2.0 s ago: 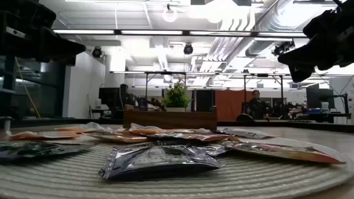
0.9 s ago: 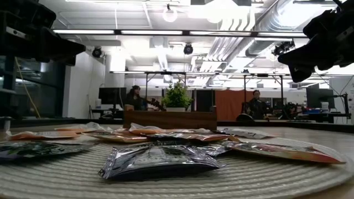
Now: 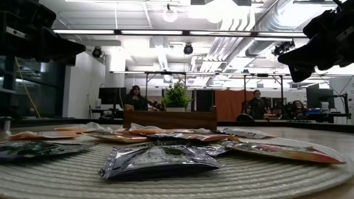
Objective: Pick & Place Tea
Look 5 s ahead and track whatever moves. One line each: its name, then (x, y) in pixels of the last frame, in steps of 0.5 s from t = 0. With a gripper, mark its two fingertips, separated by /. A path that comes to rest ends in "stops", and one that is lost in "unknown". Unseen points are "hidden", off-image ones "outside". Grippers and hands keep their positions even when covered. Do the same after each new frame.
robot's right gripper: (278, 60)/(278, 60) (278, 60)/(278, 60) (278, 60)/(278, 60) (278, 60)/(278, 60) (277, 59)/(277, 60) (279, 58)/(276, 62) (280, 57)/(271, 67) (280, 62)/(271, 76) (257, 79)/(251, 92) (249, 94)/(246, 94) (281, 109)/(268, 107)

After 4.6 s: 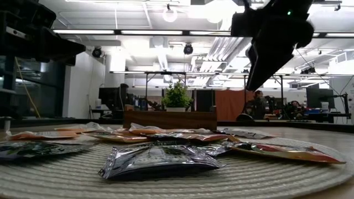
orange and white tea bag: (247, 134) (247, 134) (247, 134) (247, 134) (247, 133) (247, 134) (248, 134) (240, 123) (199, 86) (183, 76) (175, 79)
silver-purple foil tea packet: (160, 162) (160, 162) (160, 162) (160, 162) (159, 162) (156, 162) (153, 161) (159, 160) stops
red and yellow tea packet: (283, 152) (283, 152) (283, 152) (283, 152) (282, 152) (278, 152) (273, 151) stops
robot's right gripper: (251, 93)/(247, 93) (282, 116)/(268, 111) (259, 137)/(254, 127) (255, 137)/(252, 127) (252, 137)/(250, 127) (249, 147)/(248, 138) (250, 146)/(250, 143) (240, 124)/(240, 124) (190, 76)/(190, 76) (180, 64)/(180, 64) (166, 68)/(166, 68)

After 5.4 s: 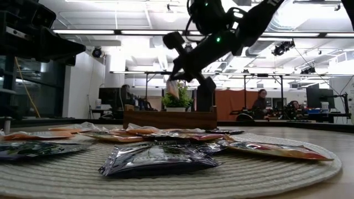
orange and white tea bag: (173, 90) (173, 91) (155, 101) (161, 105) (168, 110) (171, 112) stops
robot's right gripper: (170, 79)/(170, 79) (168, 81)/(168, 81) (153, 91)/(153, 91) (161, 97)/(161, 97) (167, 102)/(167, 102) (166, 102)/(167, 103) (162, 98)/(170, 104) (159, 88)/(169, 95) (164, 69)/(175, 73) (198, 90)/(198, 90) (198, 115)/(192, 110)

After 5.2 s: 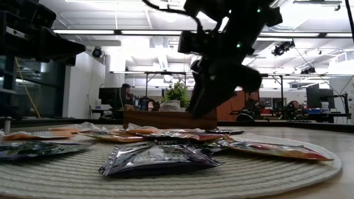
orange and white tea bag: (184, 132) (184, 132) (184, 132) (180, 132) (179, 130) (176, 122) (177, 99) (181, 87) (180, 94) (177, 103) (174, 111)
silver-purple foil tea packet: (159, 160) (159, 160) (159, 160) (155, 160) (159, 159) (166, 157) (169, 156) stops
robot's right gripper: (191, 120)/(187, 113) (188, 129)/(185, 122) (191, 132)/(187, 124) (188, 139)/(185, 130) (187, 138)/(187, 136) (184, 121)/(184, 121) (182, 88)/(182, 88) (184, 71)/(184, 71) (172, 80)/(172, 80) (179, 92)/(179, 92) (176, 99)/(176, 99)

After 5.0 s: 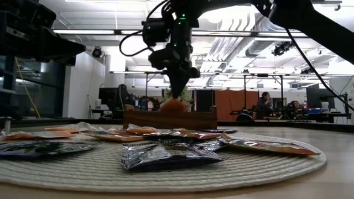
robot's right gripper: (176, 99)/(176, 99) (176, 101)/(176, 101) (174, 100)/(174, 100) (174, 100)/(174, 100) (172, 100)/(178, 100) (170, 98)/(176, 97) (170, 77)/(176, 76) (166, 53)/(170, 57) (181, 44)/(184, 49) (197, 28)/(199, 36) (178, 30)/(180, 41)

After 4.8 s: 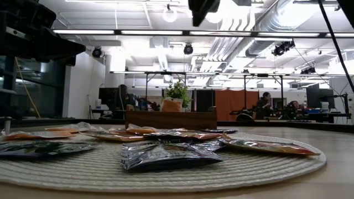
orange and white tea bag: (143, 129) (143, 129) (143, 129) (143, 129) (143, 129) (143, 130) (143, 125) (144, 113) (159, 90) (175, 87) (172, 101)
red and yellow tea packet: (269, 147) (269, 147) (269, 147) (269, 147) (269, 147) (270, 147) (272, 147) (276, 149) stops
robot's right gripper: (193, 16)/(193, 27) (166, 65)/(172, 75) (160, 100)/(166, 105) (149, 120)/(154, 121) (149, 122)/(154, 123) (147, 130)/(152, 130) (151, 132)/(153, 132) (151, 129)/(151, 129) (168, 85)/(168, 85) (180, 82)/(180, 82) (175, 93)/(175, 93)

